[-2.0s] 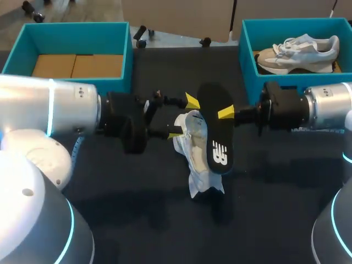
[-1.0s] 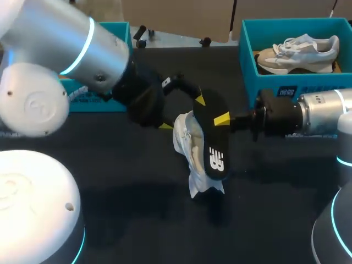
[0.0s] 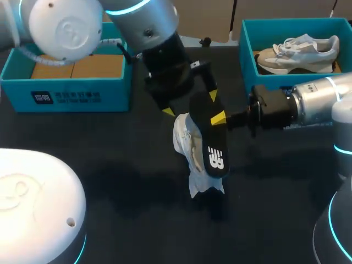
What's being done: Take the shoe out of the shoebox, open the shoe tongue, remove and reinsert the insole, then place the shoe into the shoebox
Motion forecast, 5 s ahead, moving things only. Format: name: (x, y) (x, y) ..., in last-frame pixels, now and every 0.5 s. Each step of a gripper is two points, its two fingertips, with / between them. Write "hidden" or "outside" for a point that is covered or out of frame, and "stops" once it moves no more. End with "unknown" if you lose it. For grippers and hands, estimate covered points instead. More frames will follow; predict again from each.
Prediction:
black insole with white logo: (210, 134) (208, 133) (207, 133) (208, 133) (212, 131) (215, 132) (218, 132) (219, 131) (219, 129) (215, 128) (207, 128)
robot's left gripper: (211, 99)/(176, 112) (216, 92)/(179, 103) (223, 91)/(187, 99) (228, 86)/(192, 96) (223, 89)/(188, 103) (216, 93)/(183, 109) (208, 94)/(180, 114) (201, 94)/(180, 116) (199, 92)/(187, 115) (195, 93)/(191, 115) (197, 101)/(196, 116)
robot's right gripper: (211, 124)/(212, 125) (211, 122)/(211, 123) (208, 123)/(208, 124) (209, 123)/(209, 124) (214, 122)/(214, 123) (219, 120)/(219, 120) (220, 121)/(220, 122) (220, 120)/(220, 121) (221, 118)/(221, 119) (218, 116)/(218, 117) (208, 116)/(208, 117)

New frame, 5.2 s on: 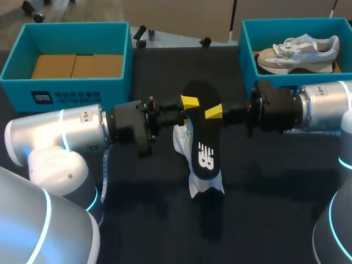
black insole with white logo: (204, 129) (202, 129) (200, 131) (199, 139) (197, 148) (197, 148) (196, 147) (196, 147) (194, 147) (193, 147) (193, 150)
robot's left gripper: (198, 103)/(198, 113) (202, 107)/(202, 112) (202, 111)/(202, 113) (200, 121)/(200, 123) (197, 128)/(197, 130) (197, 131)/(197, 134) (204, 137)/(204, 139) (195, 133)/(195, 136) (193, 134)/(193, 137) (193, 139)/(193, 142) (195, 145)/(195, 148)
robot's right gripper: (205, 117)/(205, 118) (203, 119)/(203, 120) (202, 120)/(203, 122) (213, 118)/(218, 134) (224, 127)/(237, 132) (225, 124)/(239, 124) (229, 125)/(244, 119) (241, 144)/(256, 126) (241, 143)/(257, 123) (244, 166)/(251, 138) (241, 161)/(244, 131)

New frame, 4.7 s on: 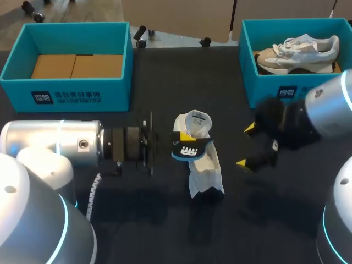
black insole with white logo: (193, 147) (193, 152) (194, 157) (198, 161) (198, 164) (200, 164) stops
robot's left gripper: (195, 141)/(195, 144) (195, 147)/(196, 149) (196, 151)/(197, 154) (200, 155)/(201, 157) (201, 157)/(201, 159) (202, 157)/(202, 159) (202, 159)/(203, 161) (205, 160)/(205, 162) (211, 159)/(211, 161) (208, 158)/(208, 160) (205, 159)/(205, 161)
robot's right gripper: (241, 165)/(248, 137) (240, 162)/(238, 130) (239, 157)/(233, 127) (239, 160)/(232, 131) (245, 167)/(235, 139) (240, 164)/(230, 136) stops

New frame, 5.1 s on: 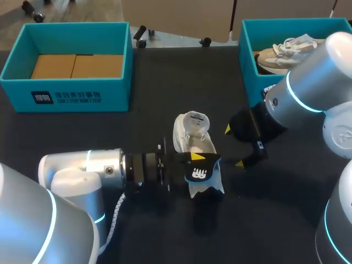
black insole with white logo: (201, 165) (201, 161) (202, 159) (204, 158) (204, 158) (204, 157) (203, 156) (201, 152) stops
robot's left gripper: (205, 159)/(205, 161) (202, 157)/(203, 159) (203, 153)/(204, 155) (203, 148)/(204, 156) (204, 147)/(205, 156) (203, 150)/(205, 159) (202, 159)/(202, 161) (201, 155)/(201, 157) (202, 153)/(202, 157) (202, 157)/(202, 159) (201, 158)/(201, 159)

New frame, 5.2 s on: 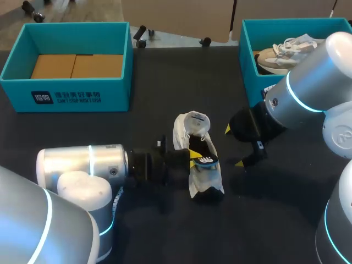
robot's left gripper: (201, 157)/(201, 158) (204, 155)/(204, 163) (202, 162)/(202, 164) (203, 155)/(203, 159) (202, 159)/(202, 162) (201, 158)/(201, 160) (204, 154)/(203, 162) (203, 162)/(203, 163) (206, 155)/(206, 165) (200, 142)/(197, 167) (195, 142)/(191, 154)

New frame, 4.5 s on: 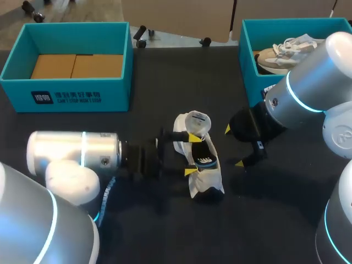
robot's left gripper: (200, 142)/(197, 167) (195, 142)/(191, 154) (189, 141)/(189, 142) (185, 135)/(184, 135) (183, 132)/(182, 132) (183, 131)/(182, 131) (183, 131)/(183, 131) (184, 130)/(183, 130) (186, 135)/(186, 135) (194, 148)/(194, 149) (203, 150)/(202, 150)
robot's right gripper: (238, 163)/(229, 135) (238, 163)/(229, 135) (238, 163)/(229, 135) (238, 163)/(229, 135) (238, 163)/(229, 135) (250, 154)/(241, 126) (282, 146)/(273, 119) (302, 131)/(292, 104) stops

